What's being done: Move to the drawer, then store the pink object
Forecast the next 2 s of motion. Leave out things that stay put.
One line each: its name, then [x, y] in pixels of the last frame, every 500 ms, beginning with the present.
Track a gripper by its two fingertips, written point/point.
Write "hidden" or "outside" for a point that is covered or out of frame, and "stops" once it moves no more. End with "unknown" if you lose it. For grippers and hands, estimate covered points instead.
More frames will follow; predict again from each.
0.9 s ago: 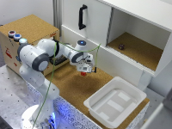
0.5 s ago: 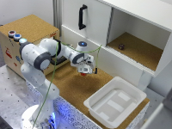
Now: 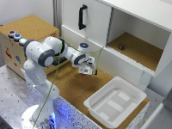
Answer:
pink cylindrical block: [83, 73] [83, 72] [82, 63] [77, 52] [68, 45]
gripper: [89, 71]/[80, 70] [86, 69]/[83, 69] [86, 62]/[82, 61] [80, 48]/[77, 47] [70, 40]/[66, 41]

